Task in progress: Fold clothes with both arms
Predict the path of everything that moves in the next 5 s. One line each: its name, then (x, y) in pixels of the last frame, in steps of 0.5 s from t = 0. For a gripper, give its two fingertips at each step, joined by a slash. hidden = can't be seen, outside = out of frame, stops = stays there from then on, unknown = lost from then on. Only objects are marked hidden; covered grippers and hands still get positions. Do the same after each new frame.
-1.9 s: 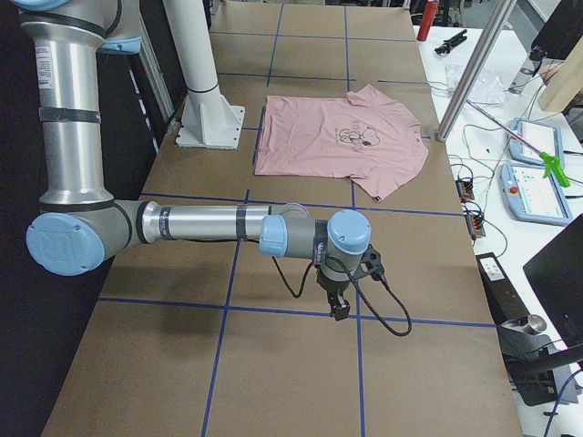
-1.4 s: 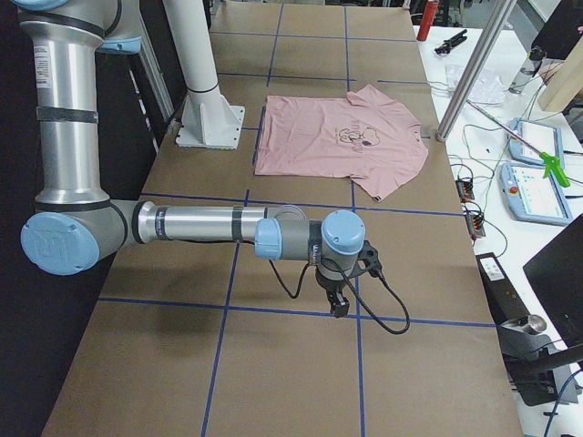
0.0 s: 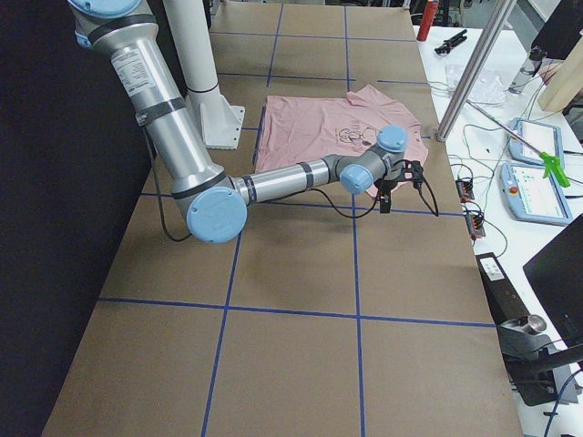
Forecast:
robot's right gripper: (382, 188)/(383, 209) (383, 183)/(382, 200) (379, 187)/(378, 203) (378, 191)/(377, 203) (378, 196)/(378, 196) (381, 193)/(381, 193) (383, 193)/(382, 202) (382, 193)/(381, 205) (381, 197)/(380, 205) (382, 197)/(382, 197) (382, 166)/(382, 166)

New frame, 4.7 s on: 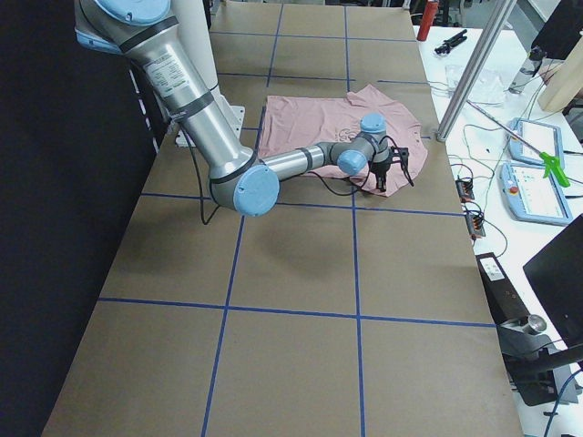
robot's left gripper: outside outside outside (346, 10)/(346, 14) (363, 44)/(367, 50) (371, 68)/(375, 75) (372, 80)/(374, 86) (370, 84)/(372, 89) (371, 87)/(371, 87) (373, 91)/(373, 91) (377, 103)/(378, 104)
robot's right gripper: (384, 189)/(384, 189) (381, 159)/(381, 159) (384, 155)/(384, 160) (377, 138)/(377, 154) (364, 138)/(364, 157) (360, 140)/(359, 161) stops

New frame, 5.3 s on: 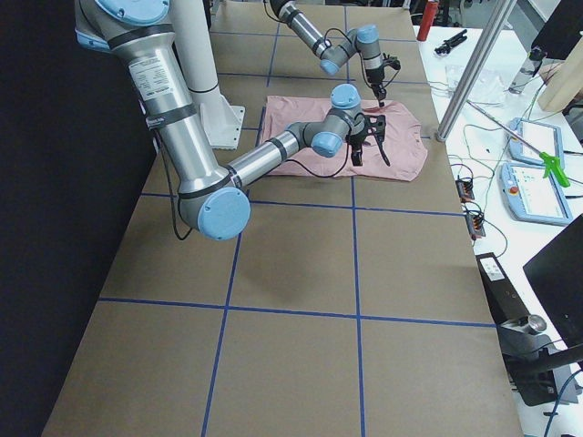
robot's left gripper: (382, 108)/(382, 108) (378, 105)/(380, 107) (352, 98)/(355, 100) (338, 93)/(341, 94) (337, 93)/(340, 95) (337, 94)/(340, 96) (337, 94)/(340, 96) (337, 94)/(340, 95) (326, 88)/(329, 90) (292, 94)/(296, 99) (279, 91)/(283, 97)
robot's right gripper: (361, 144)/(360, 165) (359, 141)/(356, 162) (320, 141)/(311, 160) (279, 149)/(270, 163) (271, 158)/(261, 170) (267, 164)/(257, 175) (265, 167)/(257, 177) (260, 171)/(259, 173) (259, 166)/(259, 166) stops

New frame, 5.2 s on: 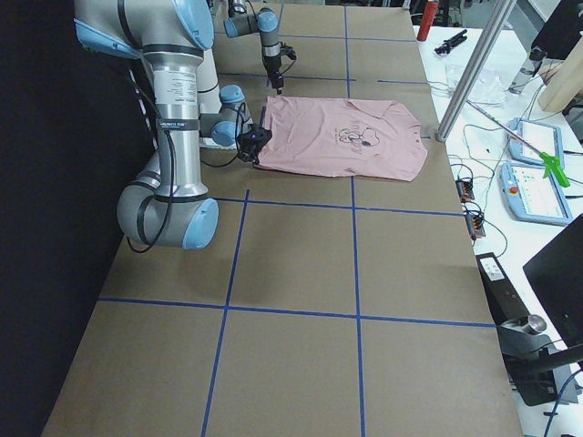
pink t-shirt: (343, 137) (343, 137) (343, 137) (343, 137) (343, 137) (343, 137) (343, 137) (351, 137) (360, 137) (365, 137) (367, 135)
robot's left gripper: (275, 90)/(280, 96) (270, 92)/(274, 98) (268, 96)/(271, 100) (269, 99)/(269, 99) (266, 91)/(266, 91) (258, 81)/(258, 81) (290, 82)/(290, 82) (331, 71)/(331, 71) (343, 64)/(343, 64) (366, 68)/(366, 68) (378, 82)/(378, 82)
robot's right gripper: (258, 164)/(257, 164) (258, 163)/(257, 163) (258, 163)/(257, 163) (257, 163)/(257, 163) (256, 162)/(256, 162) (254, 155)/(254, 155) (296, 143)/(296, 143) (343, 144)/(343, 144) (365, 143)/(365, 143) (392, 146)/(392, 146) (398, 158)/(398, 158)

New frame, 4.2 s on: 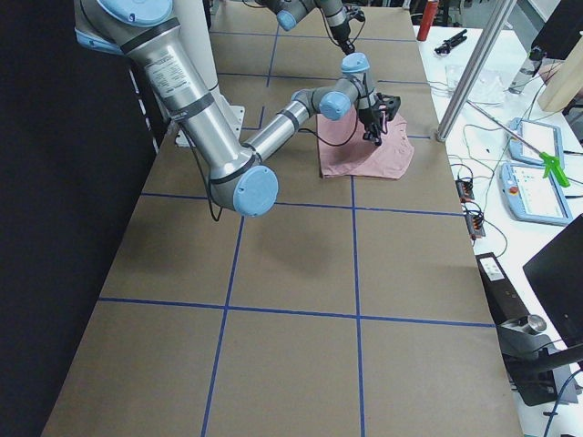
pink t-shirt: (364, 137) (366, 136) (367, 135) (367, 135) (367, 136) (367, 136) (367, 136) (367, 136) (366, 136) (343, 142) (320, 148)
robot's left gripper: (354, 63)/(354, 63) (374, 75)/(374, 75) (382, 86)/(382, 86) (386, 90)/(387, 91) (385, 90)/(387, 92) (375, 84)/(377, 86) (368, 80)/(371, 82) stops
robot's right gripper: (381, 145)/(381, 145) (396, 152)/(395, 152) (399, 163)/(399, 163) (400, 168)/(400, 169) (401, 168)/(401, 169) (396, 153)/(391, 166) (346, 157)/(337, 174) (336, 162)/(328, 174) (334, 166)/(328, 176) (330, 173)/(330, 174) (302, 161)/(301, 161)

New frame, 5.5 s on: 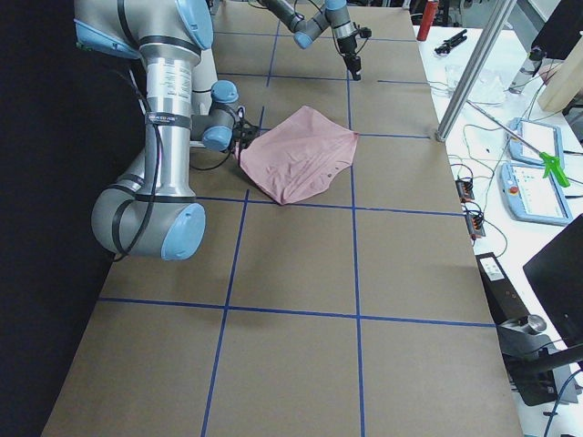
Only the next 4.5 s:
pink t-shirt: (298, 154) (287, 157) (283, 157) (283, 157) (283, 157) (283, 157) (287, 154) (294, 146) (309, 137) (330, 126)
robot's left gripper: (357, 81)/(360, 82) (326, 84)/(333, 85) (292, 99)/(298, 104) (289, 107)/(294, 112) (293, 108)/(297, 113) (294, 111)/(297, 115) (296, 113)/(297, 114) (306, 101)/(306, 101) (341, 91)/(341, 92) (381, 91)/(381, 92)
robot's right gripper: (236, 152)/(236, 152) (217, 145)/(211, 153) (259, 136)/(246, 153) (267, 139)/(254, 157) (269, 139)/(255, 157) (270, 139)/(257, 157) (270, 139)/(257, 157) (271, 138)/(257, 156) (274, 136)/(261, 154) (278, 127)/(265, 145)

